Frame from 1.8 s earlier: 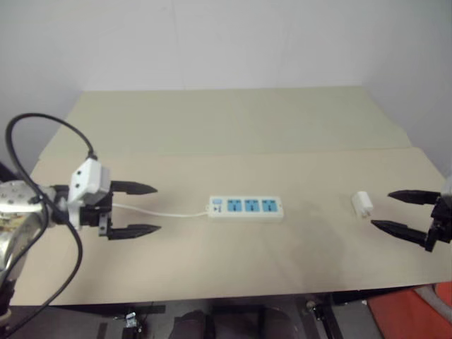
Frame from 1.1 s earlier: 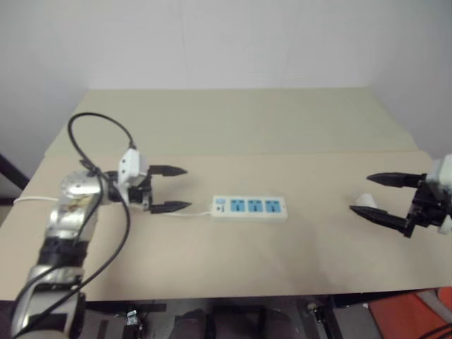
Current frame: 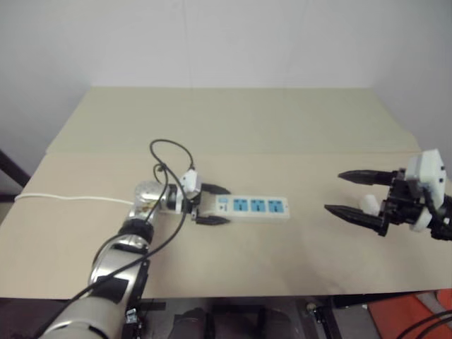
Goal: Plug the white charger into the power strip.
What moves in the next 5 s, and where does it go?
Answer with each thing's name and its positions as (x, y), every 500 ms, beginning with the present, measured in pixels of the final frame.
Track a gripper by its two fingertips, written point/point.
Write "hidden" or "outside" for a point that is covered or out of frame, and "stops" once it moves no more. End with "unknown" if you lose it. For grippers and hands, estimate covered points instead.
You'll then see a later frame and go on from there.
white power strip with blue sockets: (251, 208) (251, 208) (251, 208) (249, 210) (249, 214) (252, 217) stops
white charger: (369, 206) (369, 206) (369, 206) (367, 205) (367, 206) (369, 207) (371, 208) (369, 207) (367, 206) (364, 204) (359, 202)
left gripper: (231, 193)/(231, 221) (232, 194)/(234, 221) (230, 196)/(232, 220) (228, 198)/(230, 222) (226, 201)/(229, 226) (229, 204)/(232, 230) (231, 206)/(234, 232) stops
right gripper: (338, 175)/(323, 206) (343, 175)/(328, 207) (346, 168)/(331, 200) (354, 162)/(336, 191) (361, 159)/(342, 183) (367, 168)/(356, 180) (369, 181)/(364, 185) (360, 187)/(356, 192) (352, 193)/(348, 198) (349, 194)/(344, 200) (350, 191)/(344, 197)

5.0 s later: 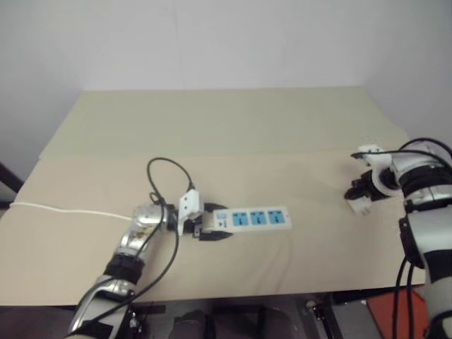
white power strip with blue sockets: (252, 220) (253, 220) (252, 220) (249, 220) (247, 220) (248, 221) (250, 224) (249, 224) (247, 224) stops
white charger: (359, 202) (297, 182) (253, 185) (235, 197) (229, 203) (230, 205) (237, 208) (238, 209) (235, 211) (233, 211) (231, 211)
left gripper: (228, 208)/(233, 234) (229, 207)/(234, 233) (228, 207)/(232, 233) (225, 207)/(229, 233) (223, 207)/(227, 233) (224, 209)/(228, 235) (226, 210)/(231, 237) (225, 211)/(230, 238) (223, 212)/(227, 238) (220, 212)/(225, 238) (219, 212)/(224, 238)
right gripper: (350, 191)/(344, 197) (291, 170)/(285, 177) (247, 174)/(243, 182) (230, 187)/(226, 197) (224, 193)/(220, 203) (225, 196)/(221, 207) (233, 198)/(230, 211) (233, 201)/(231, 214) (230, 202)/(228, 215) (228, 203)/(226, 215) (226, 203)/(224, 216)

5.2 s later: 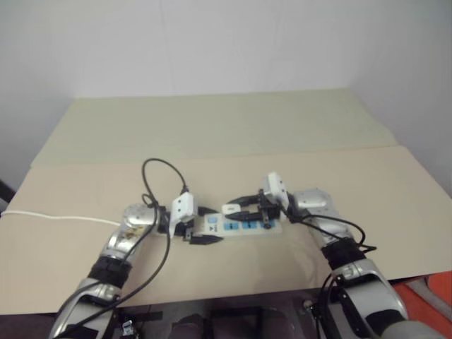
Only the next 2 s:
left gripper: (218, 213)/(224, 239) (219, 212)/(223, 241) (213, 206)/(215, 236) (199, 205)/(198, 237) (173, 195)/(176, 229)
right gripper: (226, 203)/(224, 216) (227, 203)/(225, 225) (226, 203)/(225, 228) (261, 199)/(260, 225) (336, 191)/(329, 216)

